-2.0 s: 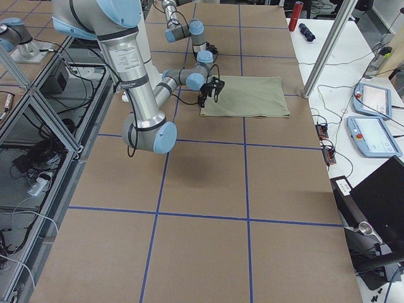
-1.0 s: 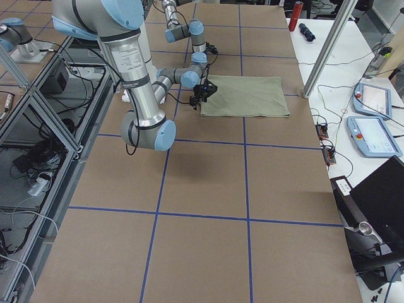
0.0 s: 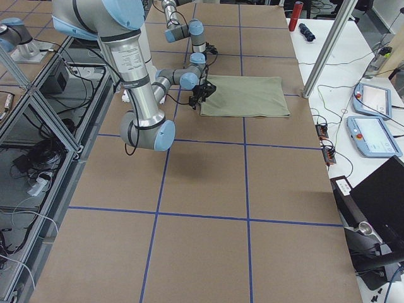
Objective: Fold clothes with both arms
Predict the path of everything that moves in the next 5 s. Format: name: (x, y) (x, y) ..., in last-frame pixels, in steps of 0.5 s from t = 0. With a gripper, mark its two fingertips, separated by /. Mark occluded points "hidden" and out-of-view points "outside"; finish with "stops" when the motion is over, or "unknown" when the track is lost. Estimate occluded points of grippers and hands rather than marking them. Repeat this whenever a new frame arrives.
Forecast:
olive green cloth: (244, 97) (244, 97) (244, 97) (244, 97) (242, 96) (241, 96) (234, 93) (229, 92) (227, 91) (232, 91) (236, 91)
robot's left gripper: (204, 79)/(204, 79) (203, 79)/(204, 79) (203, 79)/(203, 80) (202, 79)/(203, 80) (202, 80)/(203, 80) (201, 79)/(201, 79) (191, 72)/(191, 72) (182, 62)/(183, 63) (188, 61)/(188, 62) (209, 63)/(210, 63) (228, 65)/(229, 65)
robot's right gripper: (203, 102)/(195, 109) (205, 101)/(196, 109) (204, 103)/(198, 109) (204, 103)/(198, 108) (202, 105)/(202, 105) (203, 101)/(202, 102) (199, 96)/(199, 96) (189, 88)/(189, 88) (196, 84)/(195, 85) (218, 81)/(217, 81) (237, 84)/(237, 84)

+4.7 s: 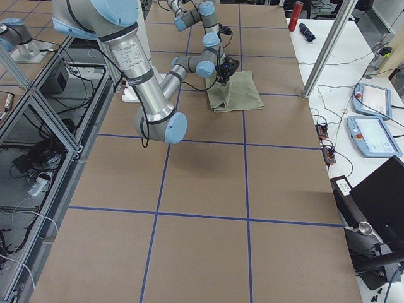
robot's left gripper: (220, 64)/(220, 64) (234, 65)/(234, 65) (242, 66)/(242, 66) (254, 57)/(260, 59) (252, 55)/(261, 59) (251, 52)/(258, 56) (251, 50)/(258, 54) (251, 50)/(258, 54) (250, 50)/(257, 54) (250, 49)/(257, 53) (251, 46)/(258, 50)
robot's right gripper: (228, 82)/(228, 83) (242, 84)/(242, 85) (249, 86)/(249, 86) (263, 86)/(257, 94) (261, 80)/(254, 91) (246, 83)/(241, 93) (247, 87)/(245, 97) (256, 91)/(255, 101) (265, 93)/(264, 102) (250, 80)/(250, 89) (241, 84)/(242, 92)

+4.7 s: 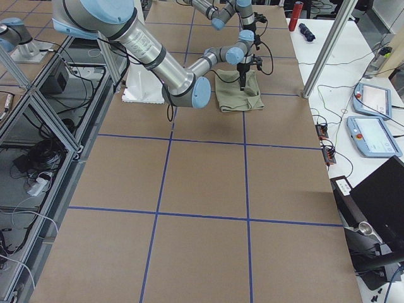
robot's left gripper: (251, 47)/(257, 51) (251, 46)/(258, 50) (251, 46)/(257, 50) (251, 45)/(257, 49) (252, 40)/(258, 45) (245, 20)/(247, 25) outside/(239, 6) outside outside outside/(232, 1) outside
robot's right gripper: (241, 81)/(242, 90) (243, 87)/(245, 96) (248, 90)/(250, 99) (255, 94)/(258, 103) (265, 93)/(267, 102) (266, 99)/(271, 109) (262, 125)/(270, 139) (250, 159)/(260, 176) (245, 177)/(252, 195) (233, 190)/(235, 211) (222, 195)/(222, 217)

